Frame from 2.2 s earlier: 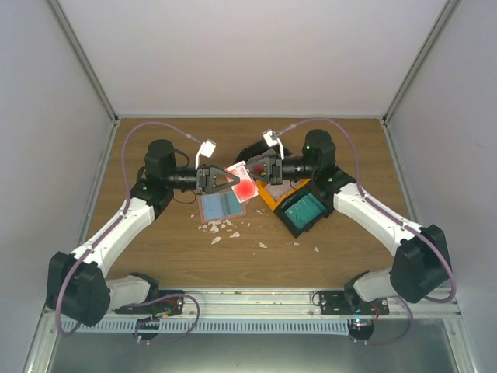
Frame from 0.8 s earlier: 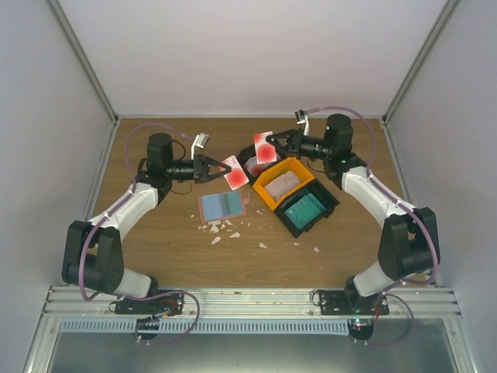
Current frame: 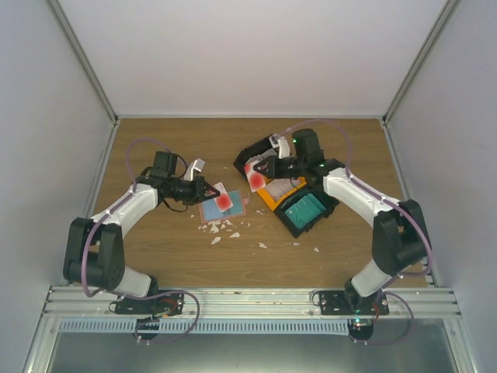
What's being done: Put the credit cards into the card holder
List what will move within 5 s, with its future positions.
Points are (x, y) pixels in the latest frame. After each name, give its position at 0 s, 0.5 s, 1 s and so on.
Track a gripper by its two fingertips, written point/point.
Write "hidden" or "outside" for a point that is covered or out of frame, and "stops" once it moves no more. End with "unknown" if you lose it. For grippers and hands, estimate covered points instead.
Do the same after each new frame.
white credit card with red circles: (222, 197) (219, 202) (214, 202) (217, 202) (218, 205) (221, 207) (223, 207) (222, 207) (225, 206) (227, 205) (229, 205)
white credit card with red circles: (255, 176) (240, 202) (242, 204) (242, 204) (242, 204) (242, 204) (242, 204) (242, 204) (242, 204) (245, 202) (248, 199)
robot's left gripper: (218, 194)/(218, 193) (216, 198)/(216, 198) (211, 199)/(212, 199) (214, 199)/(214, 199) (215, 203)/(216, 202) (218, 204)/(218, 204) (220, 205)/(222, 203) (217, 209)/(224, 203) (217, 211)/(224, 207) (224, 208)/(232, 205) (221, 214)/(231, 211)
robot's right gripper: (255, 168)/(255, 168) (238, 193)/(238, 193) (240, 196)/(240, 196) (241, 196)/(241, 196) (241, 196)/(241, 196) (241, 196)/(241, 196) (241, 196)/(241, 196) (241, 196)/(241, 196) (241, 196)/(241, 196) (243, 191)/(243, 191) (248, 189)/(248, 189)

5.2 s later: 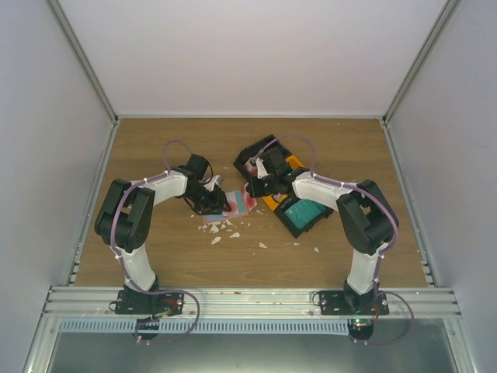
white credit card with red circles: (249, 197) (249, 197) (249, 196) (239, 192) (233, 189) (232, 187) (234, 186) (236, 188) (234, 198) (233, 200) (229, 201)
robot's left gripper: (221, 213)/(231, 210) (228, 206)/(236, 204) (225, 203)/(235, 202) (219, 198)/(230, 196) (225, 187)/(231, 185) (229, 185)/(229, 185) (230, 184)/(231, 184) (209, 188)/(218, 185) (207, 202)/(214, 200) (205, 210)/(210, 208) (205, 210)/(208, 209)
robot's right gripper: (248, 189)/(248, 189) (249, 189)/(249, 189) (247, 188)/(247, 188) (240, 183)/(240, 183) (230, 177)/(230, 177) (233, 181)/(234, 180) (239, 188)/(239, 188) (240, 192)/(240, 192) (237, 199)/(237, 199) (235, 202)/(235, 202) (232, 203)/(232, 203)

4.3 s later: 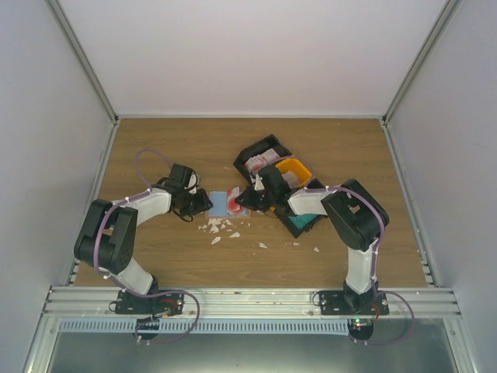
white credit card with red circles: (237, 204) (237, 204) (237, 204) (237, 204) (237, 203) (239, 200) (241, 198) stops
pink card holder with blue lining: (228, 204) (228, 204) (228, 205) (228, 205) (229, 204) (231, 202) (233, 200) stops
robot's right gripper: (236, 201)/(236, 201) (233, 203)/(233, 203) (233, 205)/(233, 205) (234, 207)/(234, 207) (229, 205)/(229, 205) (224, 204)/(226, 205) (227, 199)/(234, 200) (227, 196)/(238, 196) (225, 193)/(237, 192) (225, 194)/(239, 191) (218, 196)/(231, 194)

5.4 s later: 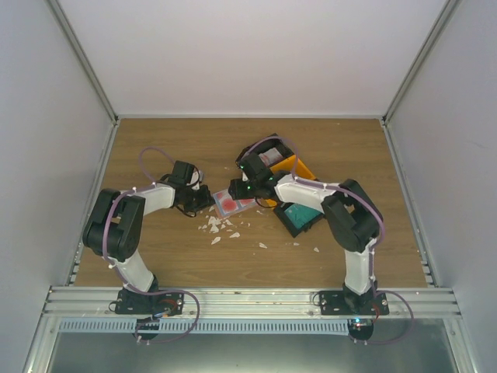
pink card holder with blue lining: (235, 200) (235, 200) (235, 200) (235, 200) (235, 200) (230, 201) (225, 204) stops
black and orange three-bin card tray: (287, 184) (287, 184) (297, 178) stops
robot's left gripper: (211, 203)/(215, 202) (209, 202)/(213, 200) (207, 202)/(213, 200) (205, 205)/(213, 202) (204, 207)/(212, 204) (205, 212)/(209, 210) (210, 212)/(214, 210) (197, 203)/(202, 200) (203, 192)/(210, 189) (210, 206)/(219, 202) (209, 208)/(215, 205)
robot's right gripper: (230, 191)/(244, 190) (246, 202)/(260, 201) (259, 195)/(275, 193) (247, 190)/(262, 185) (256, 184)/(256, 184) (237, 181)/(237, 181) (217, 195)/(218, 195) (209, 206)/(217, 206) (214, 189)/(223, 188) (226, 197)/(236, 196) (225, 204)/(235, 202)

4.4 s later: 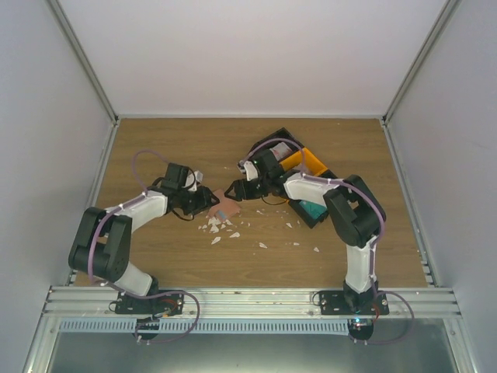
pink card holder with blue lining: (224, 205) (223, 203) (222, 202) (223, 196) (255, 172) hidden hidden (236, 213) stops
robot's left gripper: (210, 206)/(219, 201) (209, 208)/(216, 205) (211, 207)/(214, 206) (206, 207)/(213, 204) (198, 181)/(208, 177) (196, 181)/(207, 177) (191, 181)/(204, 176) (203, 202)/(214, 196) (211, 215)/(221, 209) stops
robot's right gripper: (226, 195)/(236, 194) (225, 204)/(235, 202) (223, 204)/(230, 204) (228, 199)/(230, 199) (256, 184)/(259, 183) (249, 208)/(252, 206) (220, 224)/(234, 216) (250, 195)/(264, 192) (252, 202)/(260, 201) (254, 202)/(256, 202) (253, 203)/(253, 203)

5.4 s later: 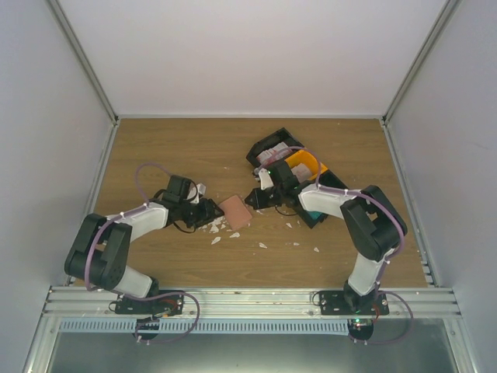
robot's right gripper: (246, 201)/(246, 201) (240, 203)/(240, 203) (236, 203)/(236, 203) (234, 205)/(234, 205) (235, 206)/(235, 206) (237, 205)/(237, 205) (237, 207)/(237, 207) (235, 207)/(235, 207) (235, 208)/(235, 208) (234, 209)/(234, 209) (233, 213)/(233, 213)

